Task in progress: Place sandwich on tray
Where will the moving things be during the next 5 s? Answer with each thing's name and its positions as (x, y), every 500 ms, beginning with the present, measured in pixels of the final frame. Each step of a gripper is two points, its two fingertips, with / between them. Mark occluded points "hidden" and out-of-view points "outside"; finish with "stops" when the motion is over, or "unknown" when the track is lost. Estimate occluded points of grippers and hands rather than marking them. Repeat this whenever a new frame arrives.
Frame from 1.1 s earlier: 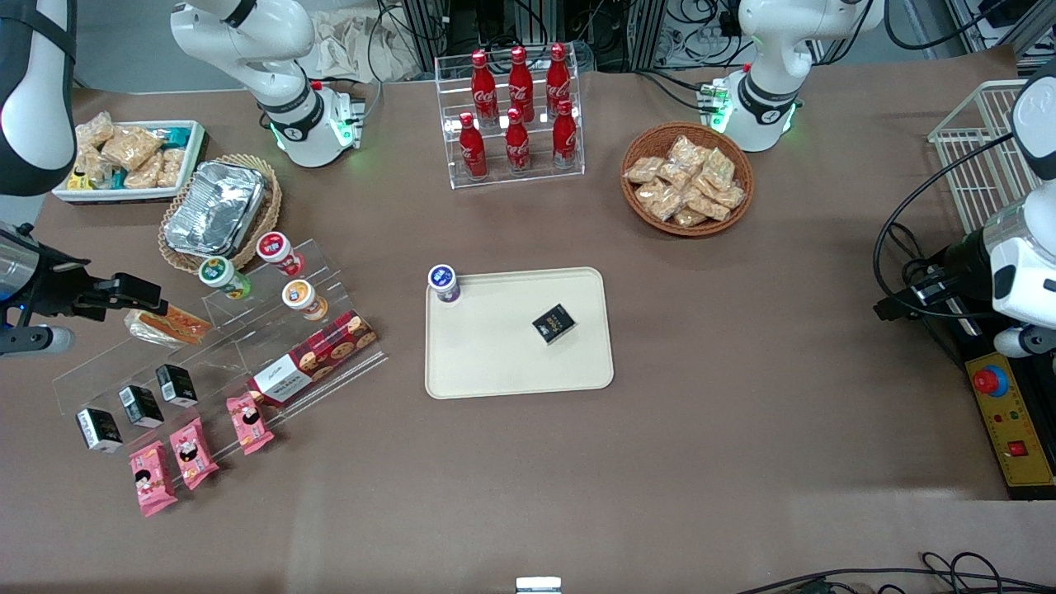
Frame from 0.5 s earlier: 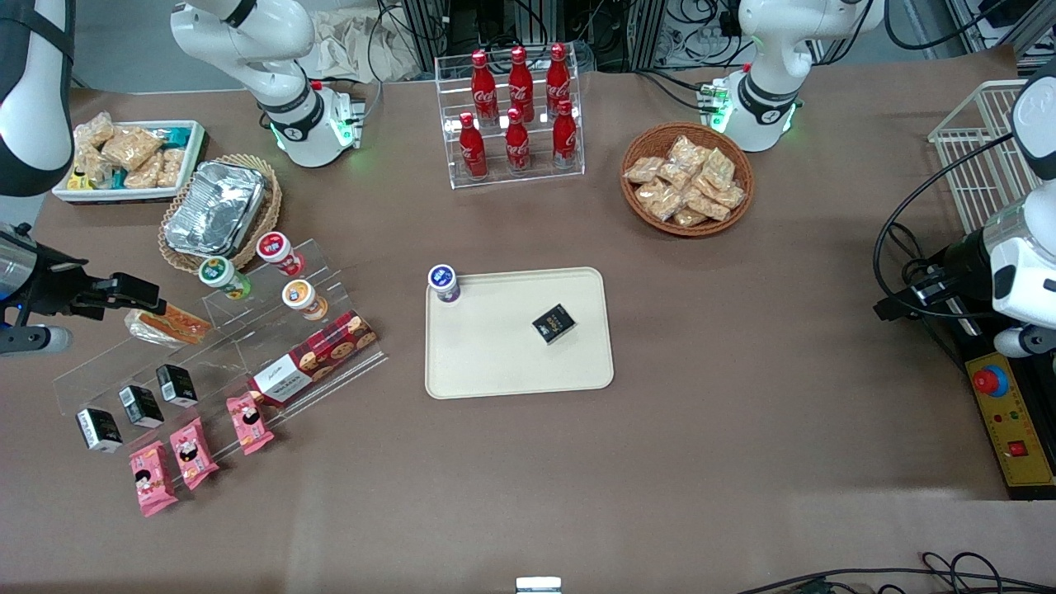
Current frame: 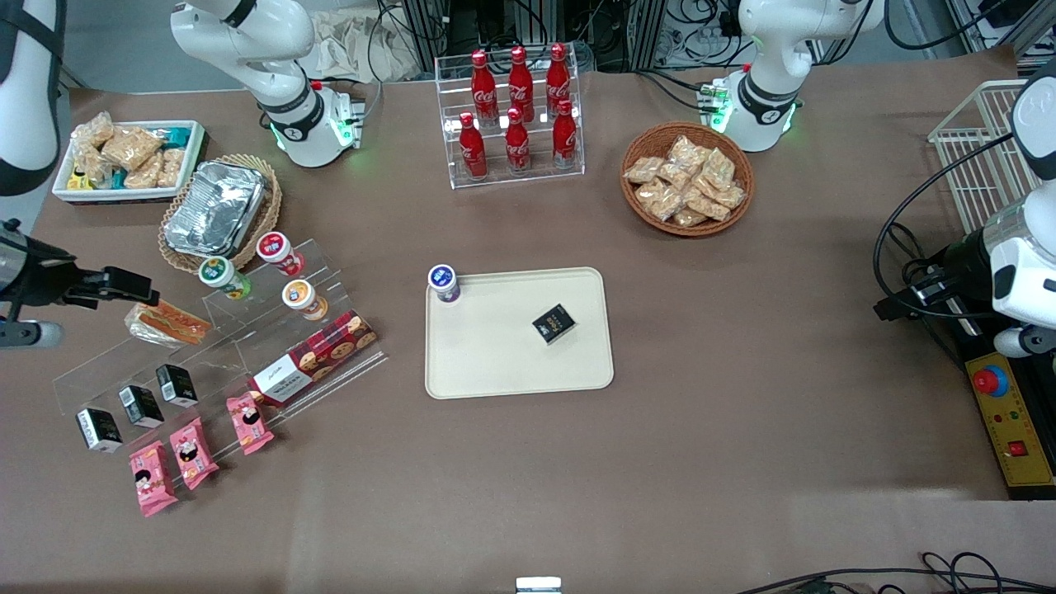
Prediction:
wrapped triangular sandwich: (167, 322) (167, 322) (167, 322) (167, 322) (167, 322) (167, 322) (167, 323) (168, 326) (168, 328) (163, 330) (132, 331)
gripper: (102, 303)/(158, 300) (77, 295)/(131, 297) (57, 277)/(96, 304) (75, 275)/(94, 321) (79, 273)/(85, 322) (110, 286)/(110, 334) (138, 295)/(135, 342) (149, 296)/(145, 341) (156, 313)/(153, 334) (151, 317)/(151, 331) (118, 316)/(123, 327)

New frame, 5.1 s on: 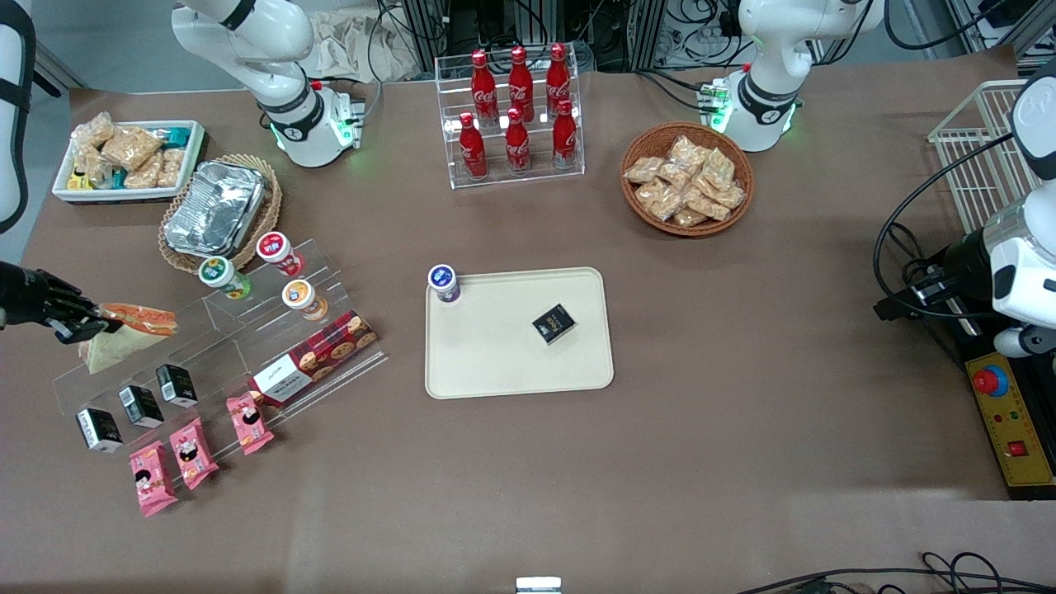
wrapped triangular sandwich: (127, 332) (141, 344) (218, 350) (322, 345) (400, 356) (470, 365) (492, 354) (502, 352) (497, 360) stops
gripper: (113, 317)/(120, 327) (124, 326)/(133, 332) (203, 326)/(214, 326) (294, 318)/(307, 309) (367, 343)/(374, 330) (439, 353)/(441, 341) (462, 345)/(462, 334) (472, 345)/(472, 333) (467, 359)/(473, 323) (419, 380)/(439, 332) (303, 380)/(345, 336)

